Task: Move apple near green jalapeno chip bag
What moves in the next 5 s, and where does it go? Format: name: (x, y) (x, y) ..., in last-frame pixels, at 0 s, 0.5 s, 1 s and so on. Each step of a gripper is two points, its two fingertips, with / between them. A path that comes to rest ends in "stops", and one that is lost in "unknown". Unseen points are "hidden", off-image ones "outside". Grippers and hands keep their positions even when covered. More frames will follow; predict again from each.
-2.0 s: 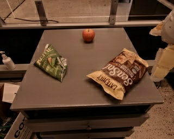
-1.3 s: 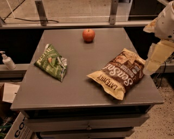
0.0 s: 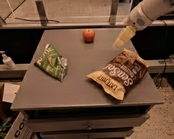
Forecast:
red apple: (89, 35) (89, 35) (89, 35) (89, 35) (89, 35) (89, 35) (89, 35) (89, 35) (89, 35) (85, 36) (85, 36)
robot gripper: (115, 47)/(123, 21) (109, 45)/(116, 24) (102, 44)/(110, 22) (92, 43)/(101, 22) (83, 40)/(92, 23) (81, 40)/(90, 26) (79, 40)/(89, 27) (79, 40)/(88, 28) (79, 40)/(87, 30) (80, 38)/(83, 32) (79, 38)/(82, 32)

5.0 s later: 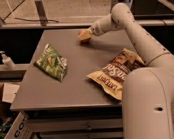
red apple: (85, 36) (83, 35) (78, 38) (73, 43) (72, 49) (70, 51) (68, 53) (68, 54) (69, 54) (70, 56) (70, 56)
robot gripper: (79, 38)/(82, 32) (77, 37)/(80, 31) (72, 40)/(75, 34) (67, 46)/(70, 39) (65, 51)/(69, 44) (62, 54)/(66, 47) (61, 56)/(64, 49) (61, 57)/(65, 49) (61, 57)/(65, 50) (60, 61)/(69, 45) (69, 61)/(78, 45)

